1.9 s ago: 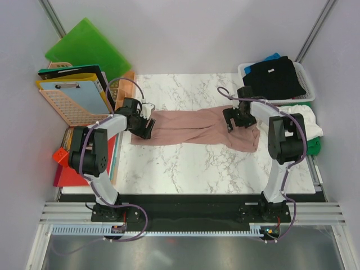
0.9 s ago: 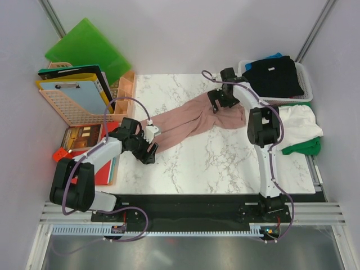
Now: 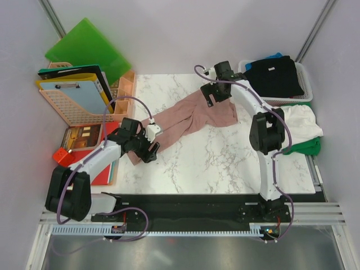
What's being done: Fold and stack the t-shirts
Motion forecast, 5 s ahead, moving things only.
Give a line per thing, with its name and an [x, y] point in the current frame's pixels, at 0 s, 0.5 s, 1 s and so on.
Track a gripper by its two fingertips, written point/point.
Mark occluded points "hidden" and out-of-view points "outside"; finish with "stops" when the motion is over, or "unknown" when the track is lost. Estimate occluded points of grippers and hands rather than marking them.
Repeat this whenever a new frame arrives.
pink t-shirt: [181, 120] [181, 120] [181, 120] [180, 122] [178, 127] [180, 128] [180, 128] [180, 127] [179, 127] [181, 130] [181, 130]
robot's left gripper: [148, 148]/[156, 158] [140, 135]/[150, 145] [133, 128]/[145, 136] [138, 132]/[149, 140] [136, 149]/[145, 158] [152, 158]/[158, 169] [145, 150]/[153, 162] [146, 147]/[154, 158] [151, 155]/[158, 167] [159, 161]/[164, 173] [156, 149]/[163, 163]
robot's right gripper: [209, 106]/[224, 99] [222, 113]/[238, 104] [227, 124]/[243, 115] [228, 122]/[244, 113] [229, 121]/[246, 113] [226, 121]/[242, 112] [211, 106]/[226, 100] [209, 117]/[223, 111] [204, 107]/[218, 102] [203, 106]/[216, 101] [213, 99]/[228, 91]

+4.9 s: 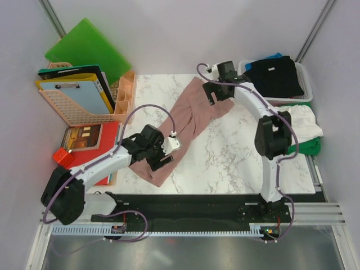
pink t-shirt: [181, 130] [181, 130] [181, 130] [181, 130] [181, 130] [184, 134] [188, 139] [192, 143] stops
robot's left gripper: [157, 152]/[163, 166] [123, 126]/[138, 137] [89, 129]/[110, 133] [80, 136]/[101, 137] [83, 136]/[103, 137] [83, 137]/[103, 138] [85, 136]/[105, 137] [87, 134]/[106, 136] [88, 131]/[108, 134] [91, 135]/[110, 138] [92, 137]/[111, 140]
robot's right gripper: [210, 102]/[226, 95] [221, 132]/[236, 122] [193, 157]/[201, 142] [159, 162]/[164, 145] [156, 181]/[160, 165] [164, 189]/[166, 173] [192, 202]/[193, 186] [203, 190]/[205, 175] [202, 129]/[214, 113] [196, 98]/[211, 88] [195, 112]/[209, 106]

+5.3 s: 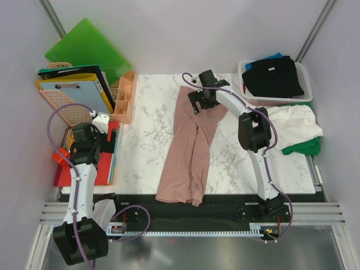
pink t-shirt: [192, 143] [192, 139] [192, 135] stops
robot's left gripper: [93, 138]/[112, 142] [93, 143]/[112, 146] [94, 144]/[113, 147] [93, 144]/[112, 148] stops
robot's right gripper: [196, 113]/[210, 108] [199, 110]/[213, 104] [200, 100]/[215, 95] [200, 95]/[215, 90] [201, 81]/[218, 75] [217, 147]/[229, 139] [216, 166]/[222, 154] [211, 187]/[212, 174] [198, 186]/[199, 176] [195, 185]/[196, 174] [192, 188]/[194, 172]

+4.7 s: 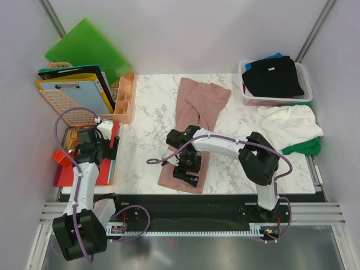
robot's right gripper: [194, 187]/[196, 173] [191, 187]/[191, 179] [188, 182]/[188, 182] [176, 189]/[177, 173] [176, 177]/[179, 158] [193, 116]/[203, 109] [197, 109]/[204, 105] [205, 110]/[212, 107] [197, 116]/[203, 113] [196, 110]/[211, 103] [188, 107]/[203, 100]

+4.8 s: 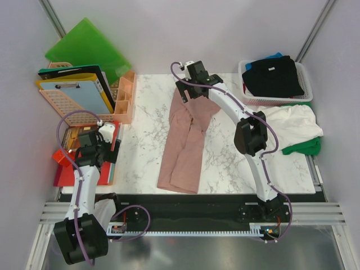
pink t-shirt: [187, 135] [188, 134] [195, 125] [197, 123] [197, 123] [197, 123] [197, 123] [197, 123] [197, 126] [205, 141] [205, 142]
robot's right gripper: [185, 99]/[200, 92] [200, 111]/[215, 105] [207, 100]/[222, 95] [212, 97]/[229, 92] [218, 160]/[228, 148] [206, 171]/[210, 152] [180, 152]/[186, 138] [187, 153]/[196, 139] [188, 164]/[195, 151] [208, 181]/[212, 167] [201, 166]/[205, 150]

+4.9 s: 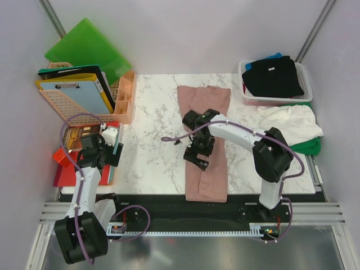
pink t-shirt: [205, 142] [205, 142] [205, 142] [205, 142] [204, 141] [204, 135] stops
robot's right gripper: [203, 170]/[207, 155] [207, 103]/[224, 93] [197, 97]/[213, 91] [199, 111]/[214, 107] [197, 110]/[211, 106] [194, 104]/[207, 100] [195, 92]/[211, 85] [220, 142]/[232, 131] [203, 131]/[215, 122] [193, 111]/[206, 104] [197, 121]/[210, 114]

